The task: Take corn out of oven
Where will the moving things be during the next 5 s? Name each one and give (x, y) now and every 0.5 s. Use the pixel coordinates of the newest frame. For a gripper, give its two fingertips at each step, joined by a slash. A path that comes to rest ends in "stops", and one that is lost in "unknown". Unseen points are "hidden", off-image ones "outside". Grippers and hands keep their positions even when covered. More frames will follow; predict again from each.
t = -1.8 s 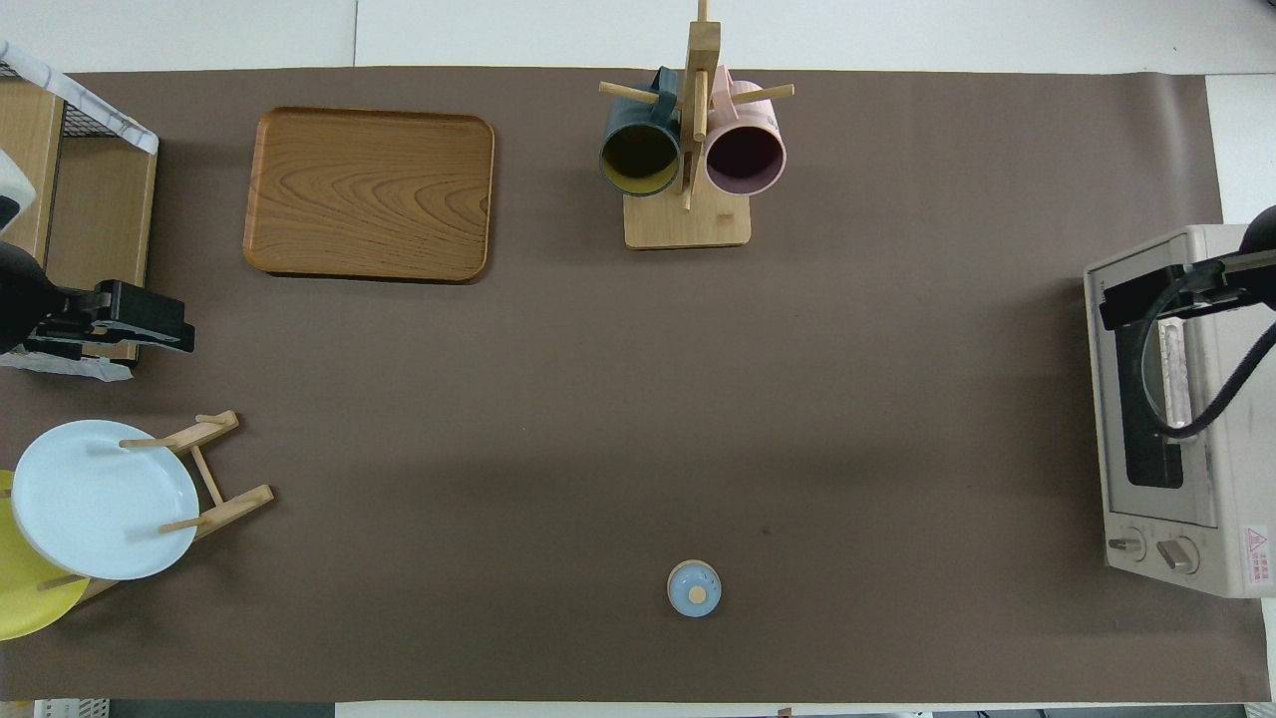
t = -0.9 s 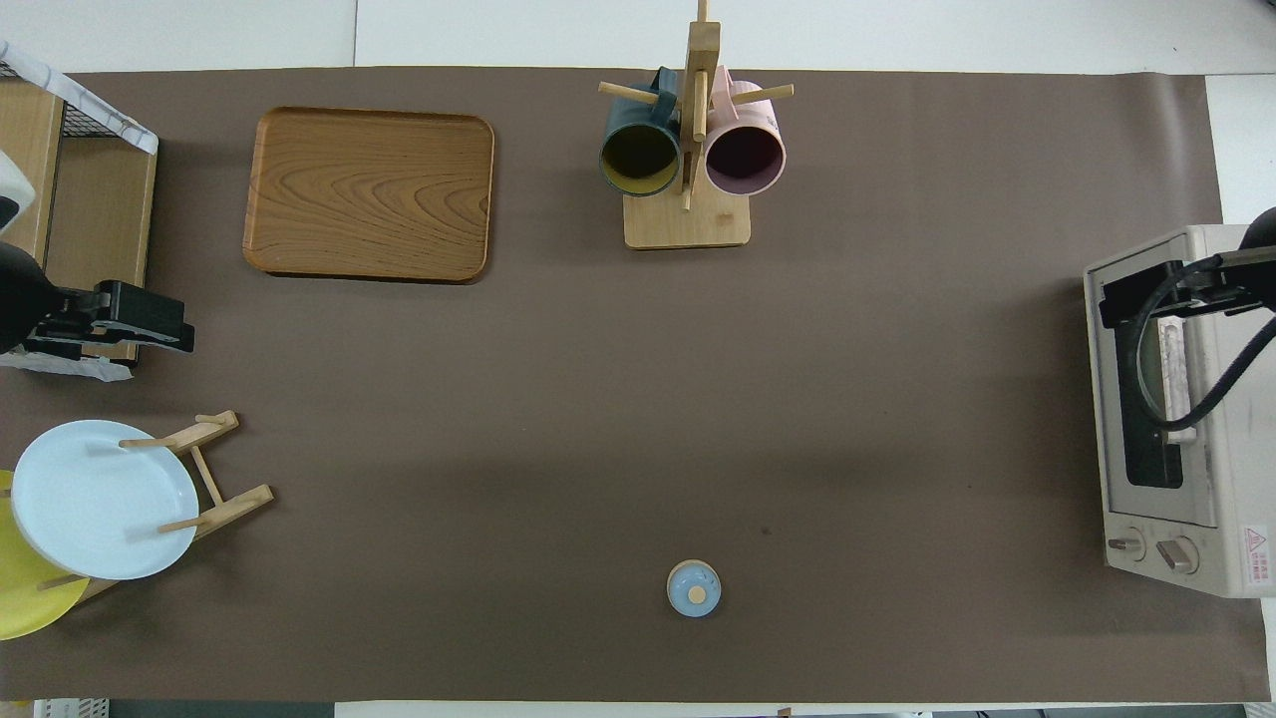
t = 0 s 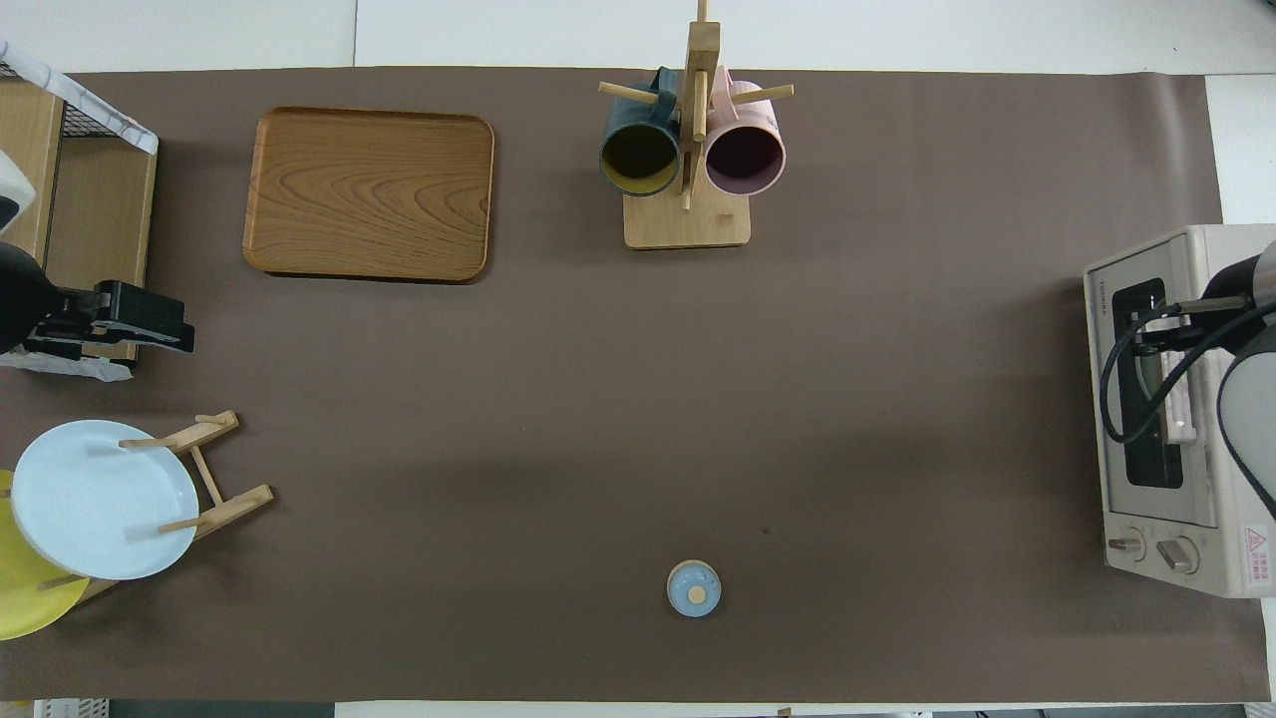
toaster oven door: (1152, 379) (1152, 379) (1152, 379) (1149, 379) (1122, 381) (1079, 384) (1046, 388) (1035, 389) stops
robot's right gripper: (1144, 342)/(1143, 342) (1181, 364)/(1180, 364) (1188, 377)/(1187, 376) (1182, 379)/(1181, 379) (1143, 378)/(1142, 378) (1035, 377)/(1034, 377) (977, 378)/(976, 379) (959, 379)/(959, 379) (948, 370)/(948, 370) (969, 359)/(960, 359) (1083, 358)/(1011, 367)

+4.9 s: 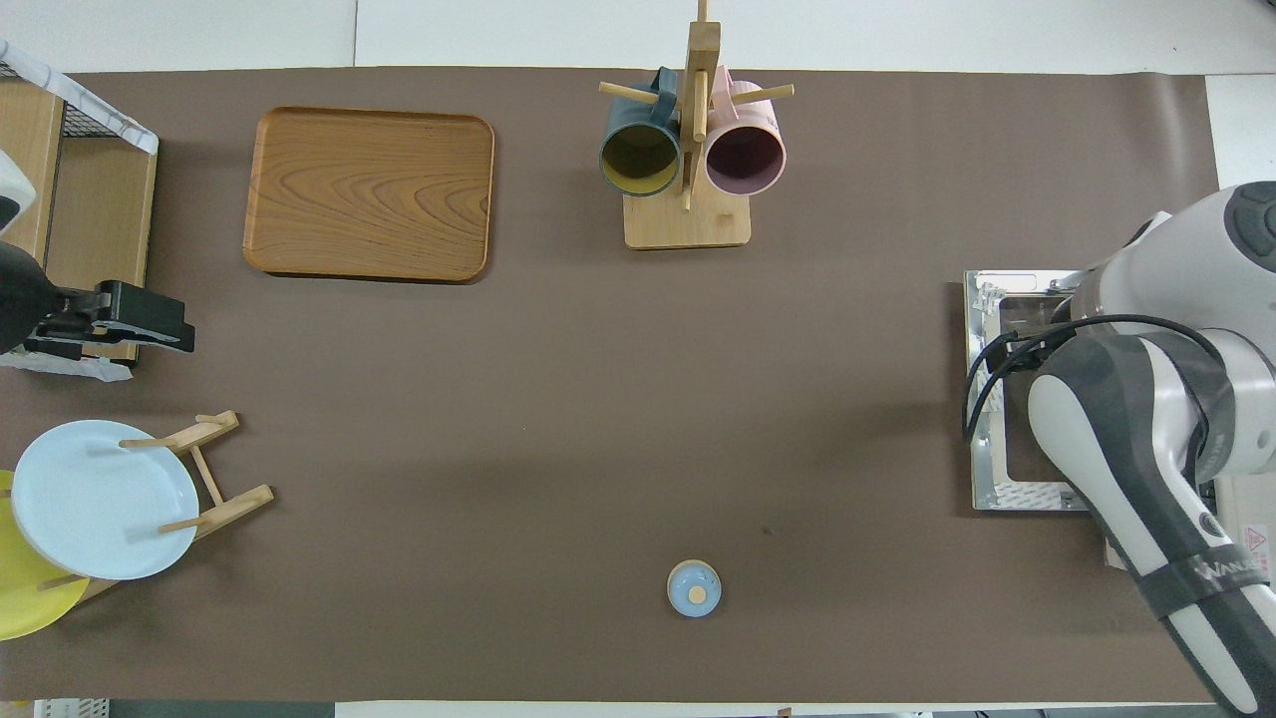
pale green plate: hidden (1132, 355) (1132, 355) (1126, 350) (1114, 343) (1034, 349) (854, 379) (711, 400) stops
yellow corn cob: hidden (1119, 359) (1119, 359) (1111, 355) (1098, 349) (1022, 352) (857, 382) (719, 400) (716, 399) hidden (708, 399)
robot's left gripper: (176, 334)/(68, 343) (176, 334)/(68, 343) (176, 334)/(68, 343) (182, 335)/(74, 343) (184, 335)/(76, 343) (184, 335)/(76, 343) (185, 335)/(76, 343) (185, 333)/(77, 341) (185, 328)/(77, 336) (207, 327)/(99, 336) (403, 364)/(303, 362)
robot's right gripper: (1070, 360)/(1004, 367) (1102, 368)/(1056, 375) (1079, 366)/(1038, 375) (1066, 375)/(1062, 376) (1051, 373)/(1049, 374) (932, 373)/(930, 374) (762, 384)/(760, 385) (638, 394)/(636, 394) (646, 380)/(620, 376) (724, 349)/(692, 348) (855, 367)/(854, 367)

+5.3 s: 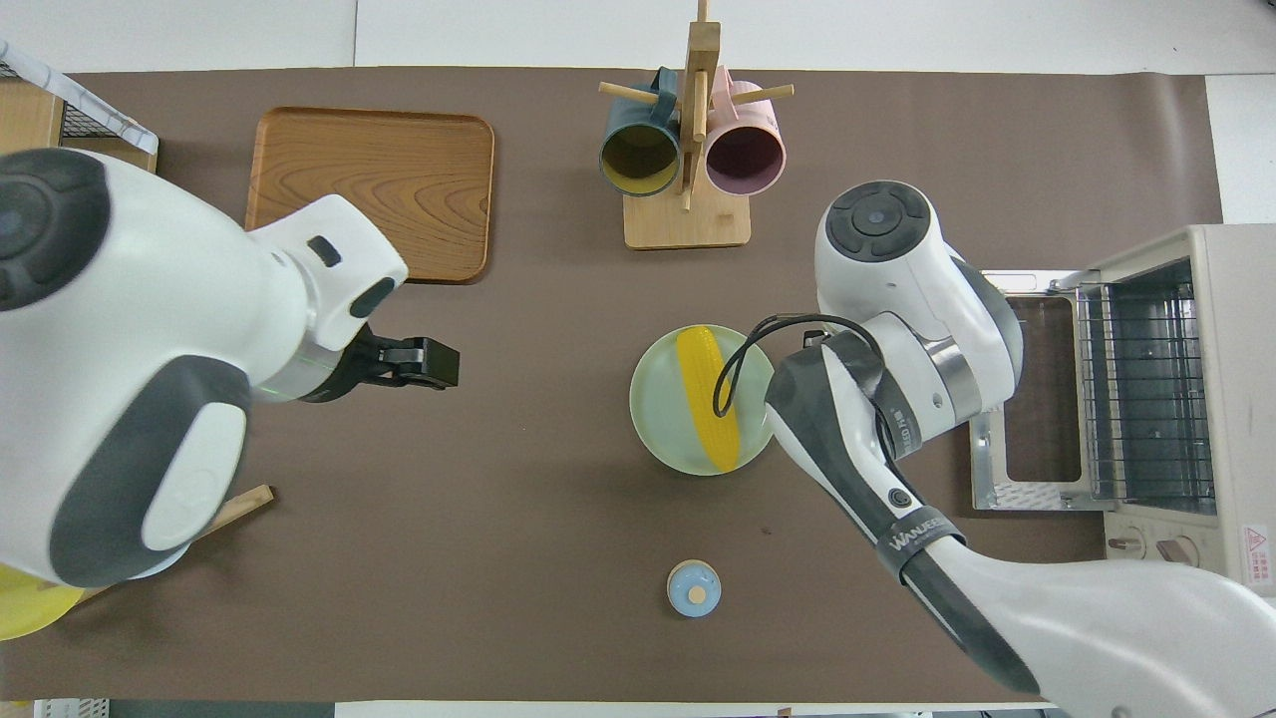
toaster oven door: (1033, 389) (1033, 389) (1033, 389) (1040, 388) (1094, 382) (1141, 379) (1152, 379) stops
yellow corn cob: (708, 399) (708, 399) (708, 399) (708, 399) (708, 399) (708, 399) (701, 400) (691, 403) (670, 391) (492, 289) (369, 199)
robot's left gripper: (563, 392)/(470, 392) (689, 403)/(606, 407) (745, 394)/(668, 398) (710, 344)/(638, 351) (733, 349)/(661, 353) (738, 350)/(668, 354) (730, 354)/(666, 357) (709, 353)/(669, 355) (654, 318)/(612, 324) (487, 217)/(443, 226) (385, 145)/(344, 151)
robot's right gripper: (909, 373)/(908, 373) (934, 382)/(933, 382) (961, 381)/(960, 381) (972, 380)/(972, 381) (1087, 372)/(1086, 372) (1169, 370)/(1169, 370) (1181, 387)/(1180, 387) (1189, 357)/(1180, 360) (1197, 339)/(1155, 350) (1209, 317)/(1105, 347) (1200, 318)/(1092, 343)

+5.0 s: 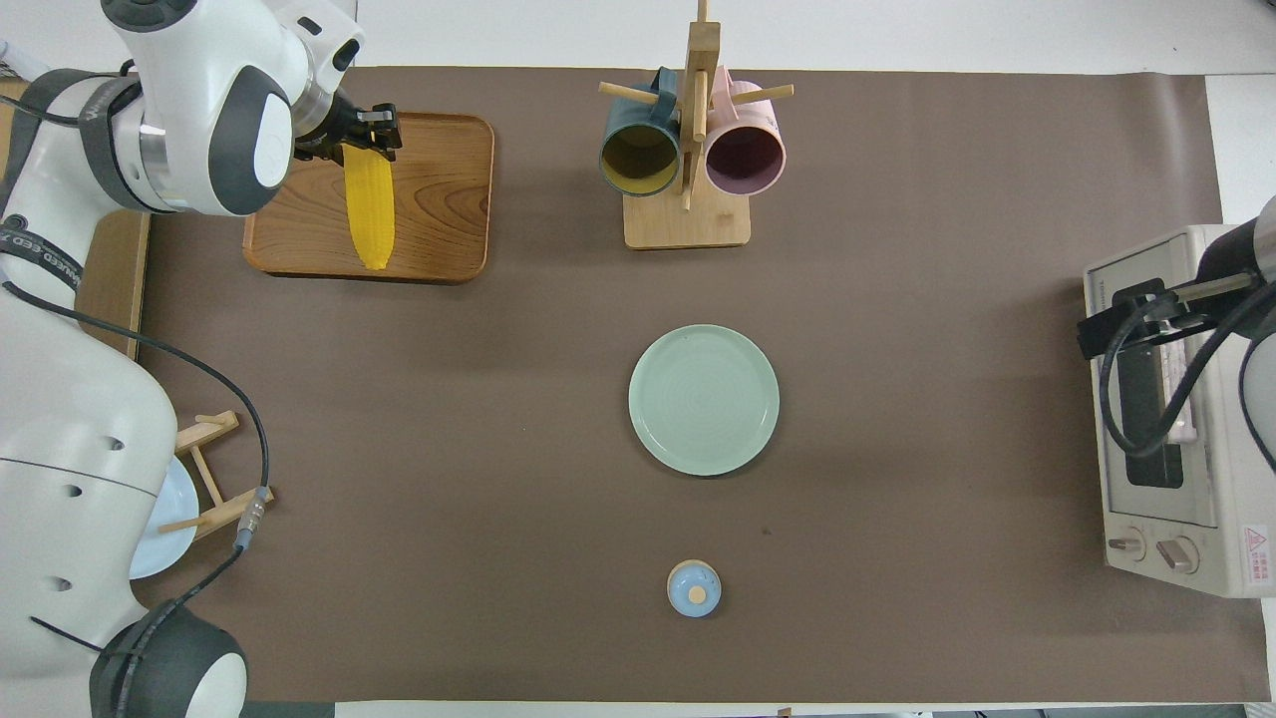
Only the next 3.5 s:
robot's left gripper: (385, 145)/(344, 151) (369, 130)/(328, 134) (390, 144)/(352, 147) (398, 147)/(333, 149) (321, 134)/(238, 140) (207, 242)/(99, 251) (175, 352)/(58, 365) (163, 329)/(47, 344)
robot's right gripper: (1200, 318)/(1092, 343) (1227, 321)/(1114, 334) stops

